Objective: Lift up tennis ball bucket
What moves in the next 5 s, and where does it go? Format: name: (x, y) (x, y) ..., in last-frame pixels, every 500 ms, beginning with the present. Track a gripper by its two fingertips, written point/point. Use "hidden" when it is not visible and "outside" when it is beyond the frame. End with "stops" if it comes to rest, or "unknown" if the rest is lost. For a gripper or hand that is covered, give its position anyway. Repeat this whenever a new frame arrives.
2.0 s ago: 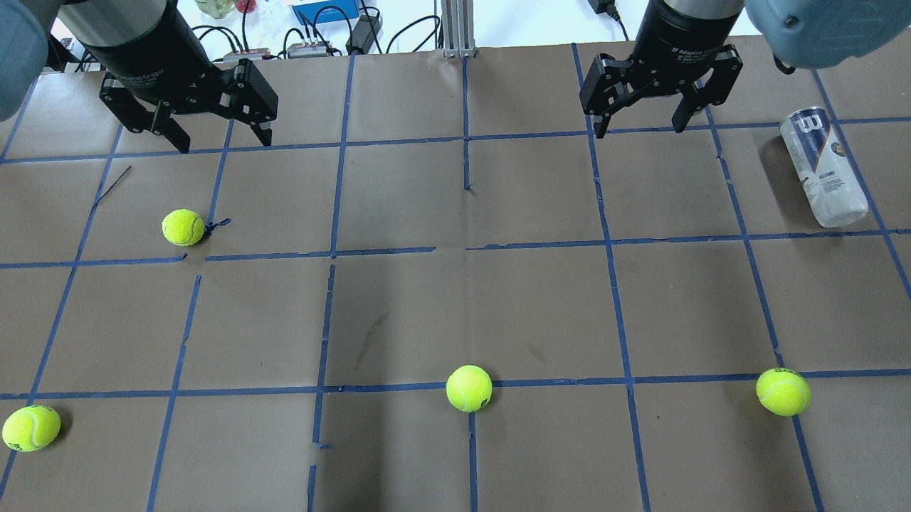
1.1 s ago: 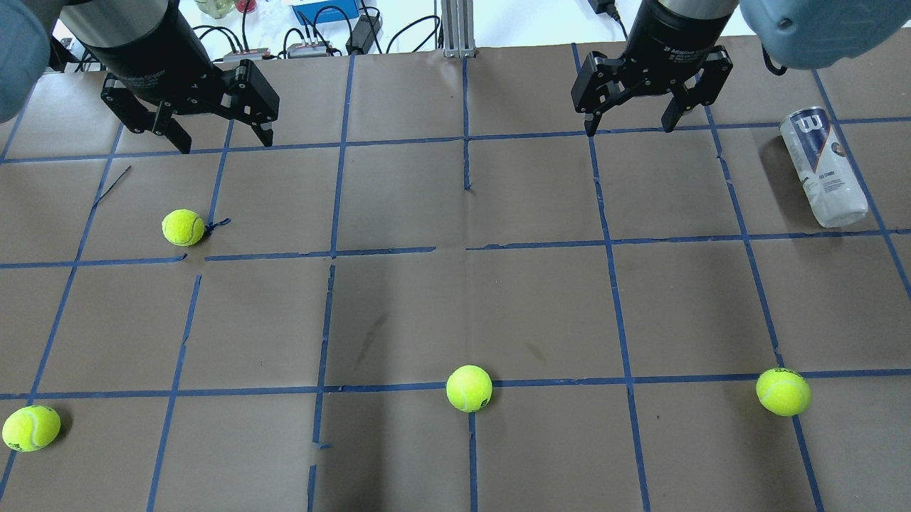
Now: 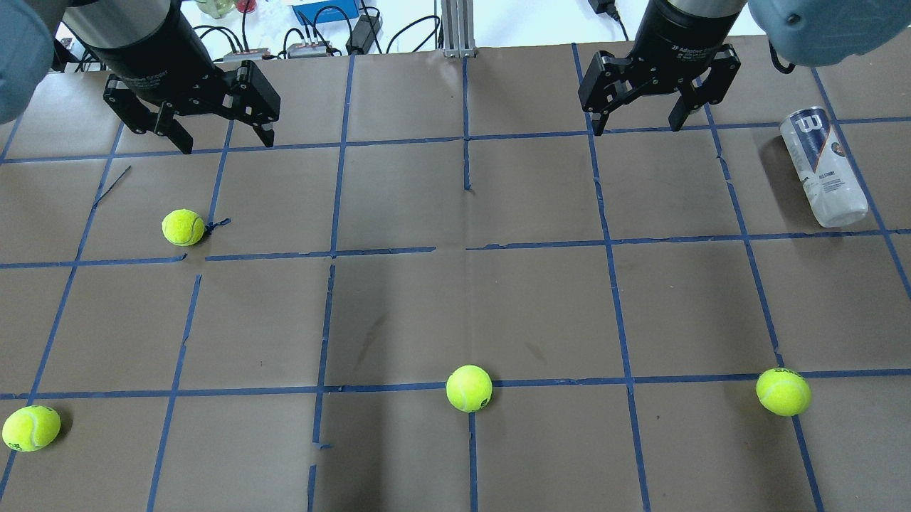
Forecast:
white and blue tennis ball can: (824, 166) (824, 166) (824, 166) (824, 166) (824, 166) (821, 168) (815, 170) (814, 168) (771, 147) (675, 156) (568, 171)
robot's right gripper: (599, 130)/(670, 126) (636, 110)/(707, 108) (731, 90)/(792, 92) (777, 113)/(830, 107) (795, 133)/(844, 123) (791, 151)/(838, 140) (788, 172)/(834, 162) (793, 179)/(831, 171) (767, 158)/(788, 153) (636, 140)/(651, 128) (514, 154)/(523, 135)

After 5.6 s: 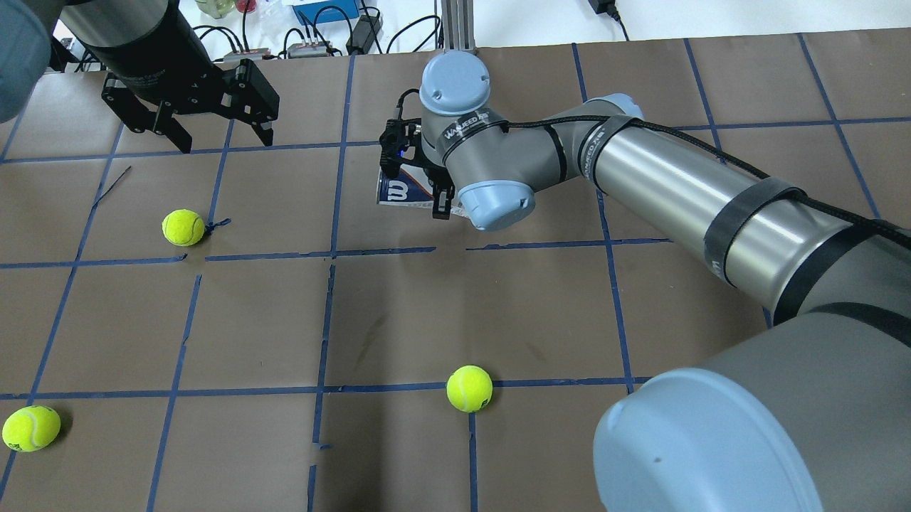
white and blue tennis ball can: (436, 189) (419, 207) (419, 214) (421, 202) (422, 191) (422, 181) (423, 175) (423, 175) (423, 175) (422, 170) (420, 153)
robot's left gripper: (193, 147)/(267, 140) (191, 147)/(266, 140) (191, 146)/(266, 139) (202, 149)/(273, 141) (254, 158)/(309, 149) (314, 162)/(353, 143) (349, 168)/(376, 139) (363, 178)/(385, 145) (365, 177)/(387, 146) (373, 173)/(391, 150) (383, 131)/(385, 128)
robot's right gripper: (444, 206)/(447, 185) (426, 230)/(429, 197) (430, 206)/(441, 158) (495, 172)/(514, 122) (621, 150)/(658, 101) (652, 146)/(709, 109) (656, 157)/(728, 135) stops

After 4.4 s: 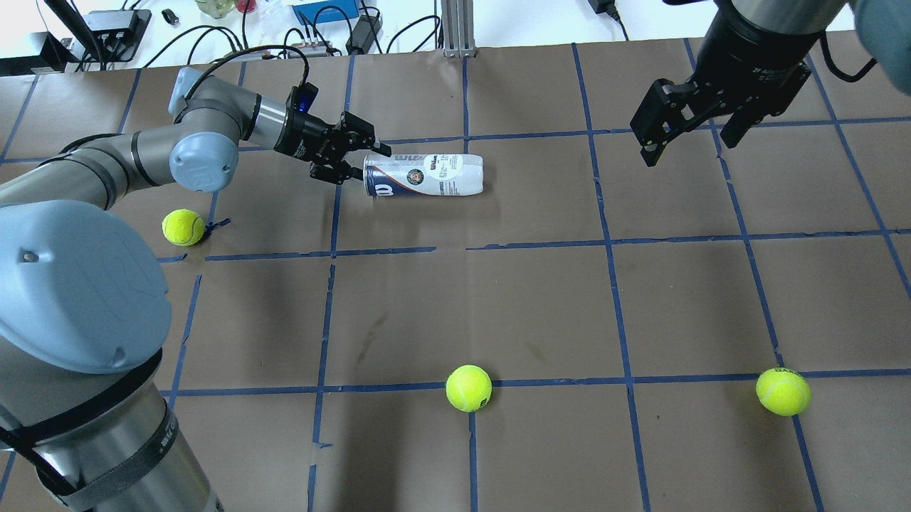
white and blue tennis ball can: (423, 175) (421, 158) (416, 134) (387, 123) (364, 126) (373, 136) stops
robot's left gripper: (372, 176)/(389, 151) (383, 145)/(387, 139) (385, 101)/(387, 100) (372, 82)/(375, 82) (376, 101)/(379, 101) (384, 117)/(386, 118) (390, 122)/(395, 125) (378, 112)/(402, 122) (327, 88)/(386, 110) (243, 113)/(315, 125) (210, 168)/(283, 166)

